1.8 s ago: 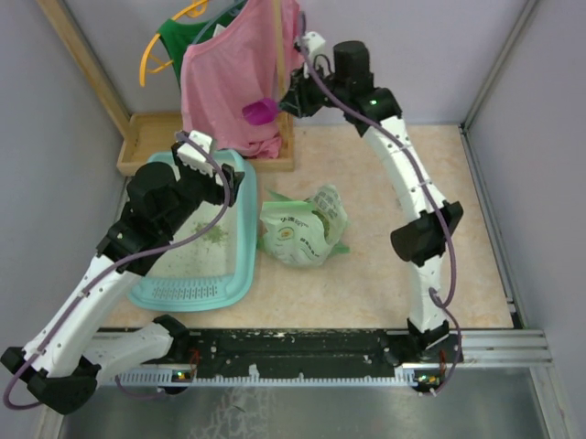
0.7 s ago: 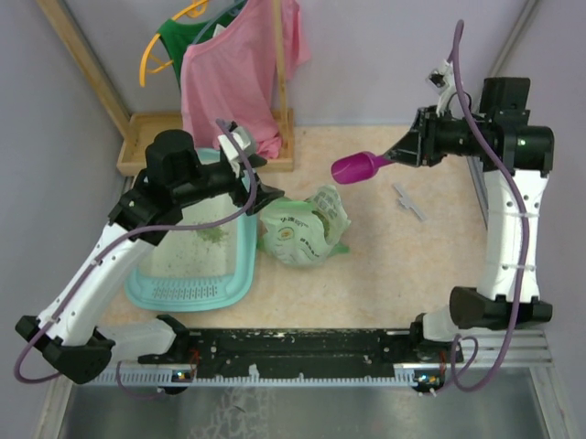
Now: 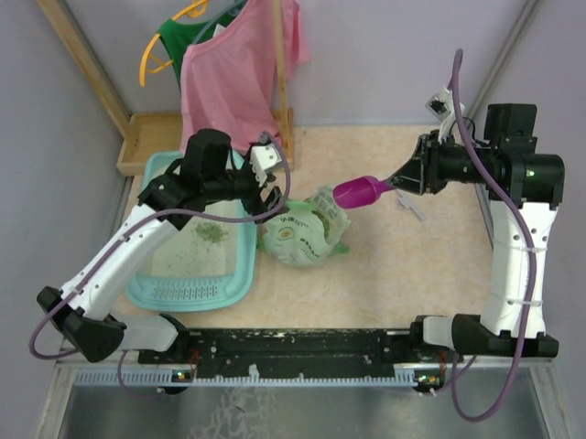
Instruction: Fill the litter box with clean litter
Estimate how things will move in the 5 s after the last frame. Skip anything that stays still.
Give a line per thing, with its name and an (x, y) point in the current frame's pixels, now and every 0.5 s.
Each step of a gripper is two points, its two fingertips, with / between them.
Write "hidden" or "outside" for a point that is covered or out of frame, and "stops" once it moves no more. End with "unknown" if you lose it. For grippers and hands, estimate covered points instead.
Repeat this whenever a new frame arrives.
magenta plastic scoop: (362, 191) (357, 208) (346, 210) (340, 209) (336, 211) (334, 210) (337, 211) (337, 213) (338, 214) (335, 220) (329, 227)
robot's left gripper: (277, 181)/(289, 209) (285, 198)/(288, 205) (293, 205)/(293, 205) (299, 205)/(299, 205) (304, 199)/(304, 199) (307, 197)/(307, 197) (305, 194)/(305, 194) (301, 195)/(301, 195) (303, 194)/(303, 194) (303, 196)/(303, 196) (308, 193)/(308, 193)
robot's right gripper: (388, 181)/(393, 178) (380, 197)/(385, 195) (357, 194)/(362, 192) (342, 197)/(348, 194) (336, 200)/(341, 196) (327, 199)/(332, 195) (338, 201)/(343, 197) (345, 212)/(349, 207) (349, 214)/(353, 209) (343, 212)/(346, 209) (338, 222)/(341, 220)

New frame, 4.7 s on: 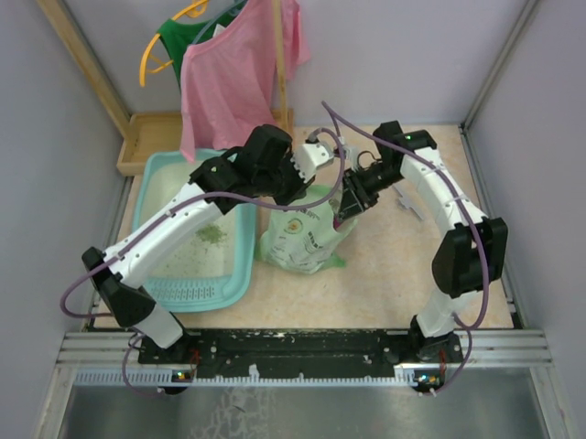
magenta plastic scoop: (330, 226) (328, 228) (339, 222) (339, 221) (334, 220) (332, 222) (324, 225) (313, 226) (314, 223) (315, 220) (315, 218)
light green litter bag: (305, 230) (306, 230) (320, 219) (320, 219) (315, 220) (314, 220) (309, 222) (301, 225) stops
robot's left gripper: (305, 195)/(305, 195) (312, 194)/(312, 194) (332, 174)/(332, 174) (335, 175)/(335, 175) (321, 178)/(321, 178) (320, 180)/(320, 180) (310, 187)/(310, 187) (302, 190)/(302, 190) (300, 188)/(300, 188) stops
robot's right gripper: (338, 221)/(340, 219) (338, 226)/(341, 224) (345, 232)/(349, 231) (346, 226)/(350, 227) (342, 221)/(346, 222) (340, 220)/(345, 221) (331, 223)/(336, 222) (320, 224)/(324, 224) (319, 221)/(322, 221) (317, 212)/(320, 212) (322, 209)/(324, 210)

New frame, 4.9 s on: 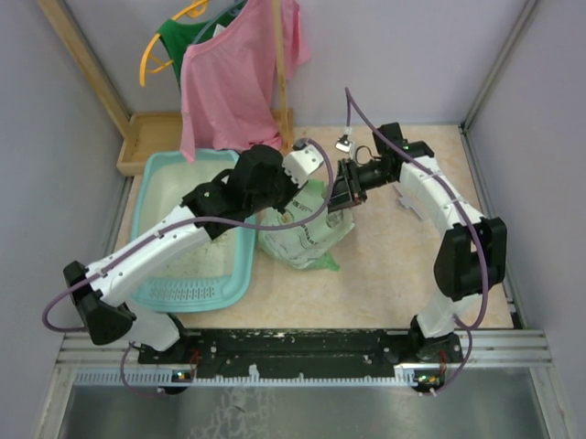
magenta plastic scoop: (315, 218) (318, 218) (320, 218) (327, 216) (334, 214) (340, 211) (345, 207) (348, 204) stops
robot's left gripper: (297, 186)/(297, 186) (295, 186)/(295, 186) (295, 185)/(295, 185) (293, 179)/(293, 179) (289, 153)/(291, 155) stops
robot's right gripper: (321, 210)/(324, 210) (329, 213)/(331, 214) (343, 217)/(344, 217) (355, 218)/(356, 219) (362, 215)/(363, 216) (367, 213)/(368, 214) (374, 210)/(374, 212) (379, 212)/(380, 213) (378, 215)/(379, 216) (379, 213)/(380, 214) (384, 209)/(386, 210)

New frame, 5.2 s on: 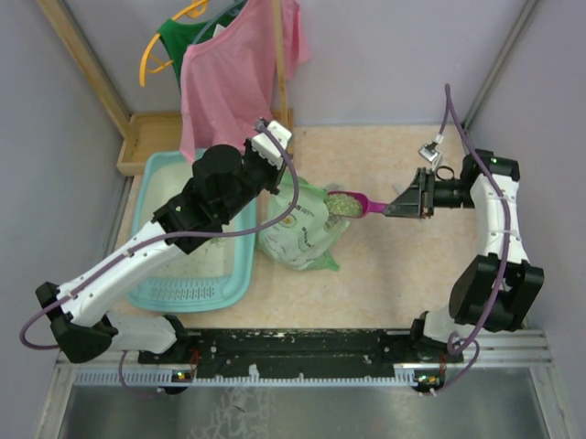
magenta plastic scoop: (353, 205) (353, 191) (354, 186) (354, 184) (356, 171) (353, 167) (337, 163) (321, 158) (302, 157) (280, 158) (258, 164)
robot's left gripper: (289, 152)/(292, 155) (287, 155)/(290, 158) (287, 155)/(290, 157) (286, 155)/(290, 157) (286, 154)/(290, 156) (285, 155)/(289, 157) (272, 150)/(276, 153) (261, 149)/(265, 151) (251, 149)/(255, 151) (242, 151)/(246, 152) (242, 152)/(245, 153)
robot's right gripper: (383, 212)/(385, 213) (383, 203)/(384, 204) (388, 195)/(389, 196) (389, 194)/(390, 195) (391, 182)/(392, 183) (387, 179)/(387, 180) (372, 172)/(372, 174) (357, 165)/(357, 167) (338, 159)/(338, 161) (314, 157)/(314, 160) (291, 163)/(291, 166)

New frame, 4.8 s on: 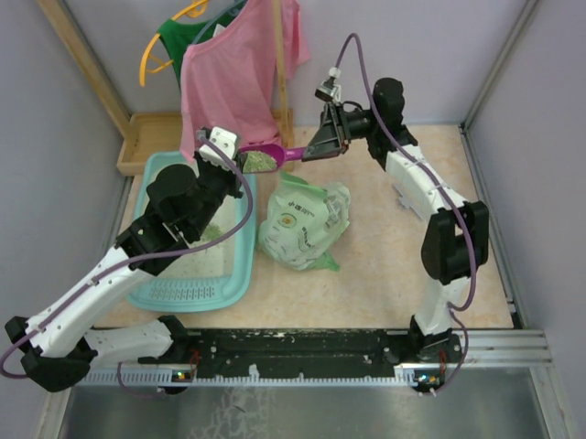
magenta plastic scoop: (267, 157) (239, 175) (217, 188) (206, 194) (198, 190) (197, 191) (201, 198) (207, 207) (212, 210) (215, 200) (223, 173)
robot's left gripper: (242, 152)/(245, 153) (240, 152)/(243, 153) (232, 151)/(234, 152) (230, 146)/(232, 147) (223, 139)/(227, 140) (218, 136)/(228, 140) (213, 132)/(230, 139) (210, 138)/(226, 145) (217, 147)/(233, 154) (218, 151)/(234, 158) (220, 152)/(235, 159)
robot's right gripper: (301, 156)/(300, 159) (271, 171)/(270, 173) (247, 183)/(246, 186) (233, 184)/(232, 186) (223, 181)/(223, 183) (219, 183)/(219, 185) (222, 189)/(225, 189) (228, 208)/(232, 205) (231, 207)/(234, 203) (228, 202)/(231, 197) (226, 186)/(230, 179)

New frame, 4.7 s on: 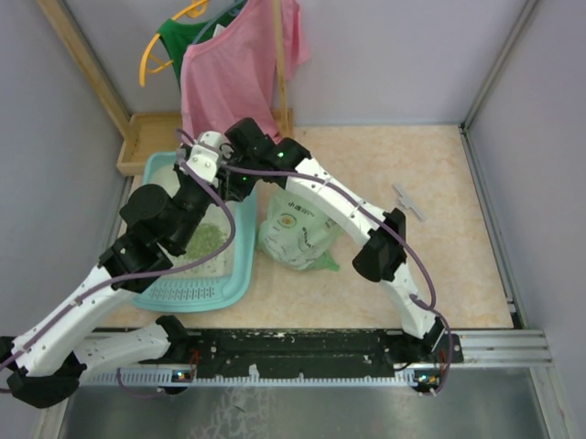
magenta plastic scoop: (216, 193) (229, 157) (243, 121) (333, 75) (384, 113) (386, 167) (380, 176) (370, 170) (362, 164) (372, 162) (382, 159)
robot's left gripper: (218, 152)/(234, 159) (224, 153)/(240, 160) (230, 153)/(245, 161) (270, 147)/(283, 157) (285, 143)/(298, 156) (291, 161)/(301, 176) (297, 164)/(307, 181) (336, 86)/(349, 98) (353, 104)/(362, 115) (356, 126)/(364, 137) (349, 129)/(358, 140)
robot's right gripper: (224, 198)/(227, 192) (229, 175)/(232, 169) (247, 144)/(252, 138) (344, 77)/(352, 71) (416, 136)/(423, 132) (409, 177)/(416, 173) (405, 179)/(411, 177) (394, 178)/(398, 175) (393, 176)/(397, 172) (402, 166)/(406, 164) (421, 144)/(421, 147)

